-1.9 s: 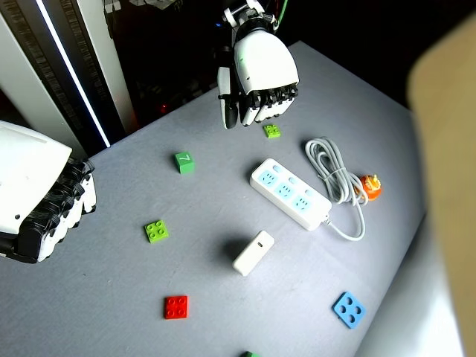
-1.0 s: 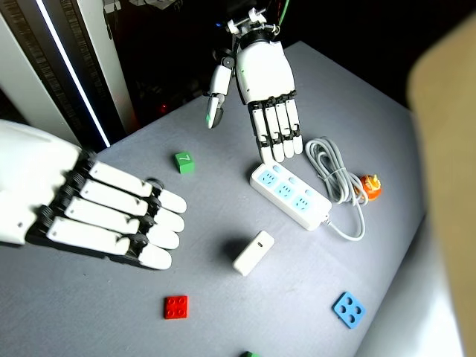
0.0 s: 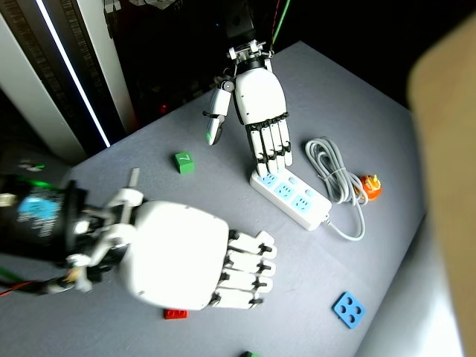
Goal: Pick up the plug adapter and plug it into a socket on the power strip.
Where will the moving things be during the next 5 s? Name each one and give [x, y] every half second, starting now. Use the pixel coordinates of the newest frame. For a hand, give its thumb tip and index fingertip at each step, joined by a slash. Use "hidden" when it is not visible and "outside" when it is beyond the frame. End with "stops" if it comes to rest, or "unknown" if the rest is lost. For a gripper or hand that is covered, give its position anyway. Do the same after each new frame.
white plug adapter: [254, 253] hidden hidden [254, 253] [254, 253] [253, 252] [250, 249] [248, 252] hidden [280, 268] [299, 229]
left robot hand: [219, 242]/[274, 253] [236, 239]/[293, 255] [239, 238]/[296, 262] [238, 238]/[295, 271] [239, 239]/[288, 268] [241, 240]/[279, 264] [241, 242]/[263, 255] [239, 244]/[258, 257] [238, 243]/[260, 253] [263, 250]/[290, 261] [293, 214]/[319, 225]

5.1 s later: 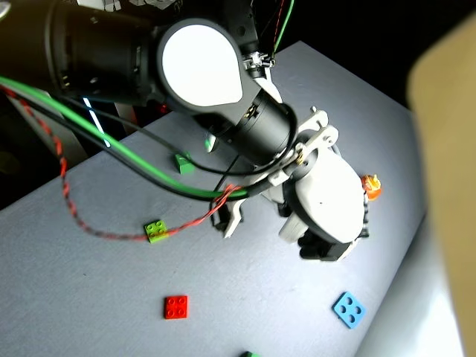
white plug adapter: [305, 216] [309, 209] [309, 205] [309, 202] stops
left robot hand: [299, 201]/[324, 211] [303, 195]/[327, 205] [303, 191]/[326, 202] [303, 189]/[325, 199] [303, 188]/[326, 198] [303, 188]/[326, 198] [303, 189]/[326, 199] stops

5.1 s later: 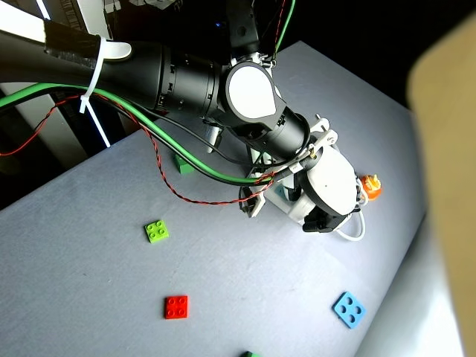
left robot hand: [300, 190]/[323, 199] [300, 190]/[323, 199] [299, 191]/[321, 200] [299, 191]/[321, 200] [298, 191]/[325, 201] [296, 187]/[338, 198] [297, 182]/[357, 193] [284, 173]/[341, 185] [249, 175]/[295, 188] [218, 168]/[258, 193] [186, 164]/[211, 189]
right robot hand: [209, 152]/[260, 185] [209, 153]/[260, 185] [209, 153]/[260, 185] [209, 153]/[260, 185] [209, 153]/[260, 185] [210, 154]/[261, 185] [211, 153]/[263, 184] [226, 147]/[277, 181] [238, 143]/[289, 177] [248, 132]/[299, 161] [250, 122]/[291, 132]

